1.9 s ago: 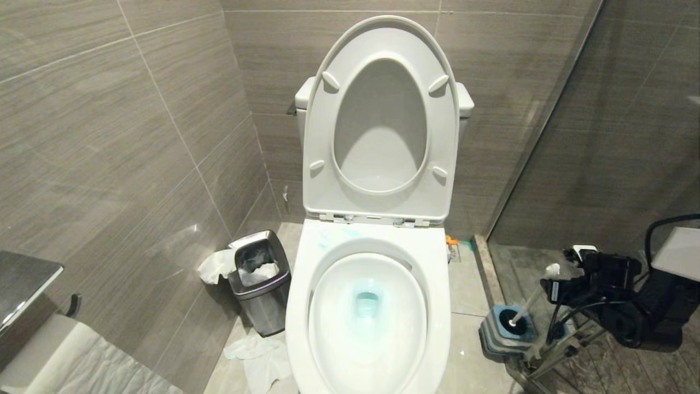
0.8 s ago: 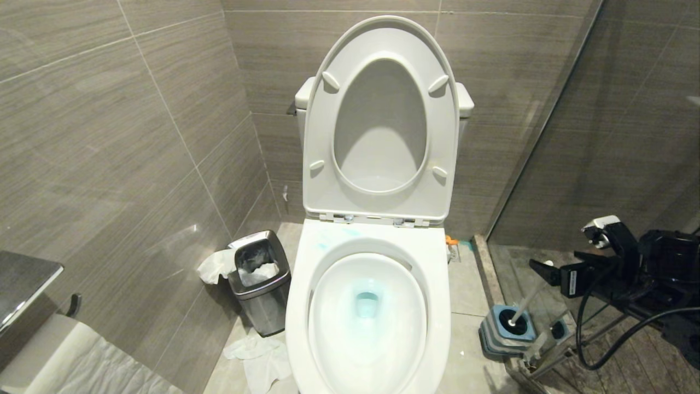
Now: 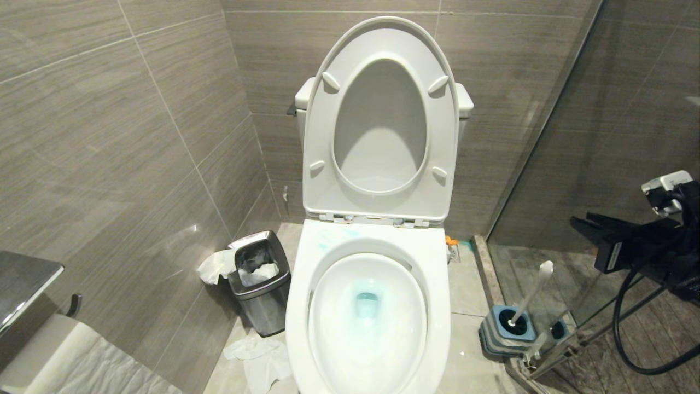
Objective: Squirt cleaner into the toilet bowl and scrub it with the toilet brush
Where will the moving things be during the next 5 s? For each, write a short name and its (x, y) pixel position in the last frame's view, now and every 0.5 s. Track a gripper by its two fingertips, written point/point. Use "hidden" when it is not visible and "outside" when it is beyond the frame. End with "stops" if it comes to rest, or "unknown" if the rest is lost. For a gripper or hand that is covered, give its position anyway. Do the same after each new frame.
robot's right gripper: (574, 219)/(587, 216) (600, 190)/(601, 189) (670, 123)/(671, 123) outside outside outside outside outside stops

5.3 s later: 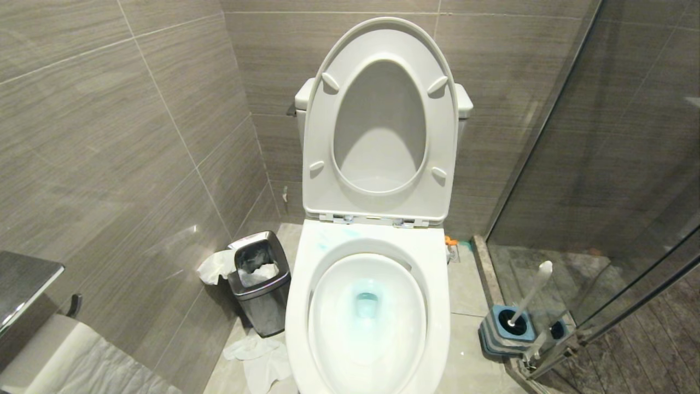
white toilet lid: (381, 117) (381, 117) (382, 111) (386, 95) (392, 74) (398, 66) (406, 58) (415, 49) (421, 45) stops
white toilet seat: (380, 125) (380, 125) (381, 118) (385, 102) (390, 85) (397, 77) (405, 69) (414, 60) (419, 56) stops
robot's left gripper: outside (22, 118)/(24, 118) (20, 90)/(22, 90) (36, 73)/(38, 73) (41, 71)/(43, 71) (49, 56)/(51, 56) (76, 25)/(78, 24) outside outside outside outside

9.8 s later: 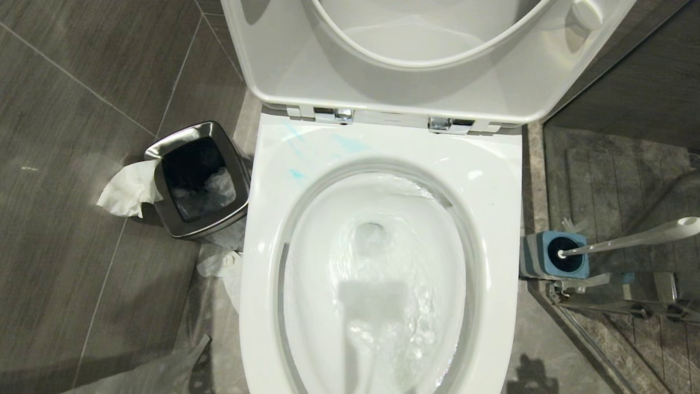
robot's left gripper: outside outside outside outside outside outside (30, 81)/(31, 81) (136, 47)/(138, 47) (174, 9)/(175, 9) outside outside

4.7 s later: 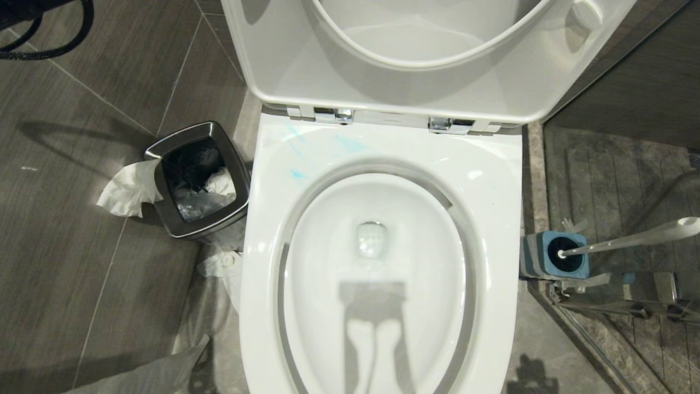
white toilet lid: (422, 44) (422, 44) (422, 44) (426, 44) (432, 44) (438, 44) (433, 47) (418, 52) (418, 55) (423, 57) (419, 78)
white toilet seat: (421, 55) (421, 55) (421, 55) (423, 55) (426, 56) (430, 57) (413, 62) (392, 70) (402, 134) (414, 247) (410, 263)

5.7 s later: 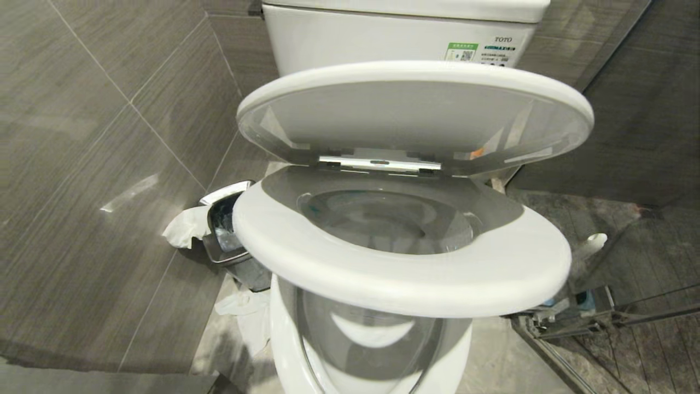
white toilet lid: (413, 118) (396, 152) (387, 175) (384, 188) (384, 193) (384, 199) (383, 205) (383, 210) (383, 216) (383, 250) (383, 274)
white toilet seat: (401, 241) (389, 236) (382, 241) (380, 247) (380, 254) (380, 260) (379, 264) (378, 268) (378, 271) (378, 280) (378, 287)
robot's left gripper: outside outside outside outside outside outside (217, 75)/(218, 76) (284, 146)/(285, 146) (316, 181)/(318, 181) (320, 243)/(321, 244) (327, 283)/(328, 284)

